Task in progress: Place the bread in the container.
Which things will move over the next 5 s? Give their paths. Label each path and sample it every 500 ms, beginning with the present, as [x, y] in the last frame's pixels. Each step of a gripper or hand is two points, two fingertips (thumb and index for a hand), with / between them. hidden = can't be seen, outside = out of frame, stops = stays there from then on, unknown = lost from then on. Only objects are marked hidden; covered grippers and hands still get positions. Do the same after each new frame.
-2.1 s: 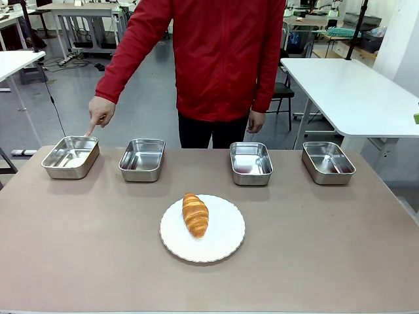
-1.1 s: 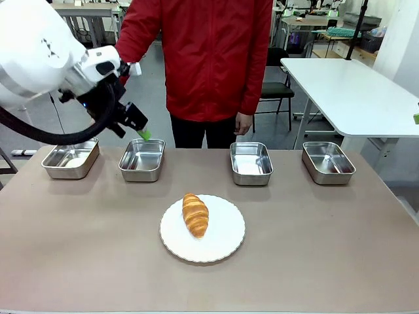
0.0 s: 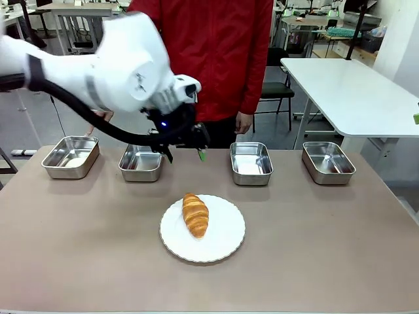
golden croissant: [195, 215] [195, 215] [195, 215] [195, 215] [195, 215] [195, 215] [195, 215] [196, 215] [189, 202] [171, 168] [116, 148]
robot's left gripper: [203, 160]/[173, 162] [221, 192]/[188, 194] [221, 196]/[188, 198] [212, 204]/[179, 207] [212, 211]/[179, 214] [211, 215]/[179, 218] [210, 217]/[184, 220] [201, 219]/[191, 220] [202, 218]/[193, 219] [185, 173]/[177, 173] [125, 143]/[116, 143]

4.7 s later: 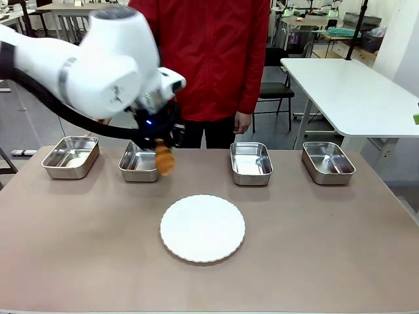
golden croissant: [163, 154] [85, 143] [82, 145] [73, 146] [64, 146] [65, 145] [71, 145] [76, 153] [76, 157] stops
hand on the left: [102, 127]/[86, 135] [102, 127]/[86, 135] [102, 127]/[86, 135] [102, 127]/[86, 136] [103, 127]/[86, 136] [103, 128]/[86, 136] [103, 128]/[87, 135] [103, 128]/[87, 135] [103, 128]/[87, 136] [114, 130]/[101, 135] [144, 131]/[137, 132]
robot's left gripper: [168, 154]/[159, 154] [96, 145]/[88, 145] [91, 147]/[83, 147] [73, 152]/[67, 151] [67, 152]/[61, 152] [73, 149]/[68, 149] [80, 146]/[66, 144] [83, 145]/[66, 144] [83, 144]/[64, 143] [83, 145]/[64, 143] [79, 132]/[58, 130]

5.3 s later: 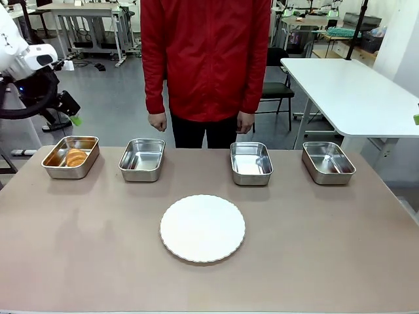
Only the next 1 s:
hand on the left: [164, 130]/[160, 131] [175, 132]/[170, 132] [173, 132]/[168, 132]
robot's left gripper: [78, 124]/[54, 122] [72, 139]/[42, 134] [68, 160]/[36, 154]

